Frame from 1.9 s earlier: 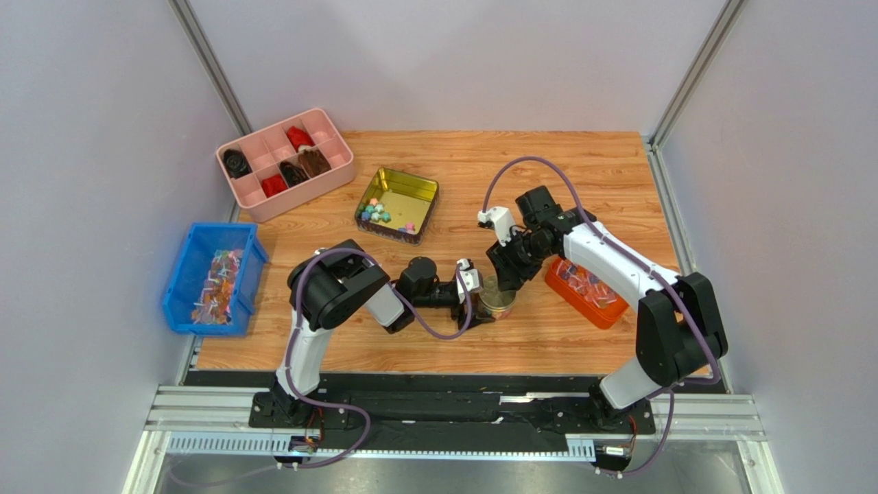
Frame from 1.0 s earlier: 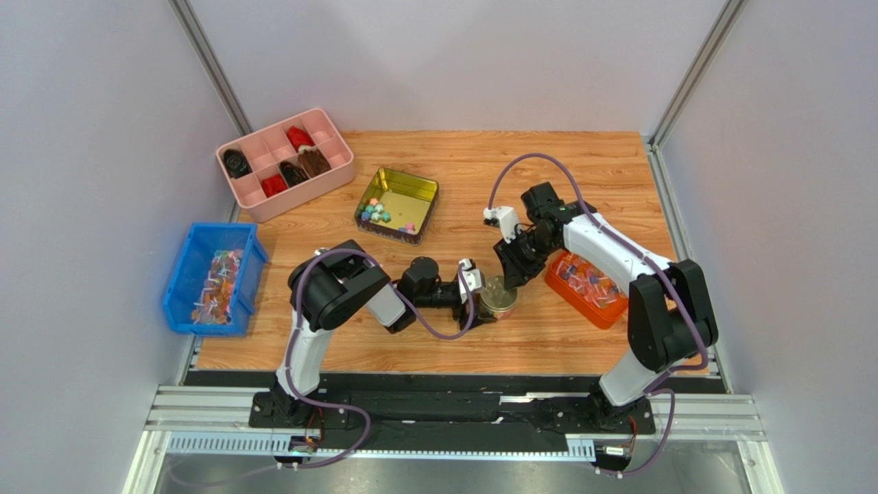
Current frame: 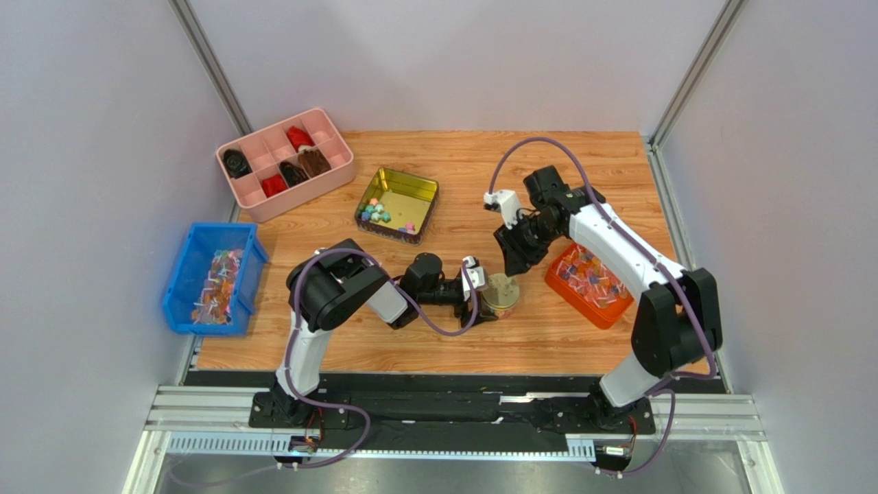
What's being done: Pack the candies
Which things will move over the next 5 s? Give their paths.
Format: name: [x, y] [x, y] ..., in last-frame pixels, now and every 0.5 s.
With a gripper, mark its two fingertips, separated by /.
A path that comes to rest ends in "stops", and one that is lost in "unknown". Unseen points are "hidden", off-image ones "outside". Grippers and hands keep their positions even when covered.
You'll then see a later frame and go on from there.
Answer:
robot's right gripper: [508, 274]/[514, 267] [496, 275]/[502, 270] [503, 285]/[509, 280] [516, 300]/[521, 295] [501, 269]/[507, 263] [496, 274]/[501, 269] [506, 283]/[510, 279] [517, 299]/[520, 295] [503, 267]/[507, 263] [491, 270]/[494, 266] [499, 278]/[502, 274]

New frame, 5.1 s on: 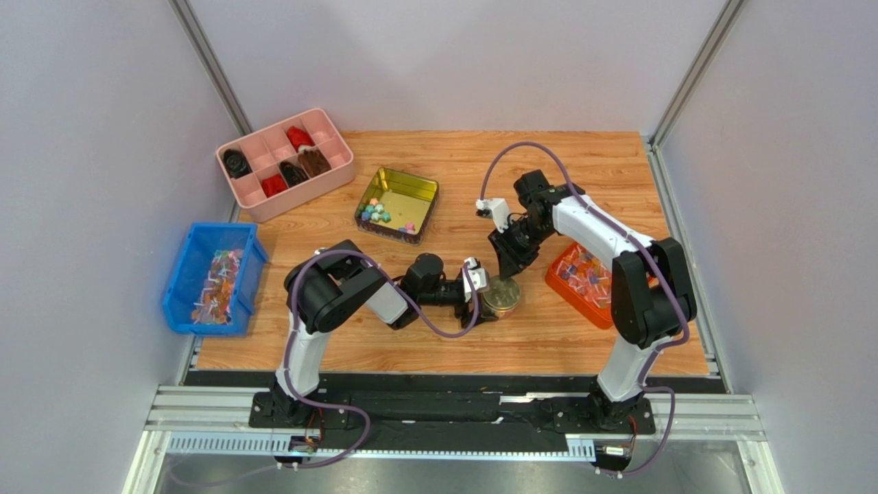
gold jar lid: [502, 292] [502, 295] [498, 287] [498, 284] [499, 286] [502, 292] [489, 279] [481, 277] stops
clear candy jar: [501, 301] [501, 303] [497, 295] [497, 293] [497, 295] [501, 300] [488, 288] [481, 286] stops
robot's left gripper: [494, 286]/[498, 316] [496, 290]/[499, 320] [491, 281]/[497, 311] [490, 280]/[496, 309] [490, 281]/[496, 310] [493, 286]/[497, 316] [481, 277]/[489, 306] [471, 275]/[481, 303] [459, 278]/[471, 309] [451, 289]/[456, 323] [446, 287]/[440, 325]
robot's right gripper: [502, 279]/[505, 276] [513, 292]/[516, 288] [519, 305]/[523, 301] [496, 266]/[500, 262] [495, 273]/[498, 269] [502, 281]/[505, 277] [508, 281]/[521, 266] [505, 260]/[522, 238] [507, 259]/[527, 232] [511, 258]/[532, 227] [514, 258]/[536, 224]

